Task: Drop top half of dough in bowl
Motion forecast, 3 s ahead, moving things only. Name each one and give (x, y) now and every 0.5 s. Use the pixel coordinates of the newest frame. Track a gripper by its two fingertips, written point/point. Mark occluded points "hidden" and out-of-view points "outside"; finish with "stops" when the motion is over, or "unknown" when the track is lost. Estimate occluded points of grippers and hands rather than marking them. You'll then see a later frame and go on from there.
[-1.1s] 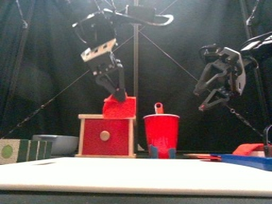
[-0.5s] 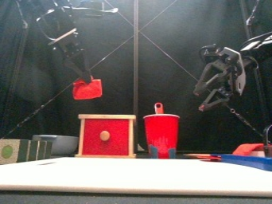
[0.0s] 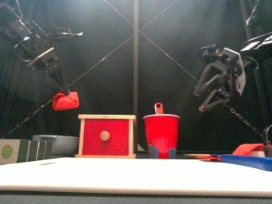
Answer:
red dough piece: (66, 101) (59, 118) (54, 118) (57, 118) (59, 115) stops
left gripper: (67, 95)/(65, 92) (61, 112)/(59, 109) (65, 113)/(56, 107) (68, 112)/(59, 105) (68, 111)/(59, 104) stops
right gripper: (196, 95)/(201, 110) (196, 95)/(201, 110) (196, 95)/(201, 111) (196, 98)/(201, 112) (196, 99)/(202, 114) stops

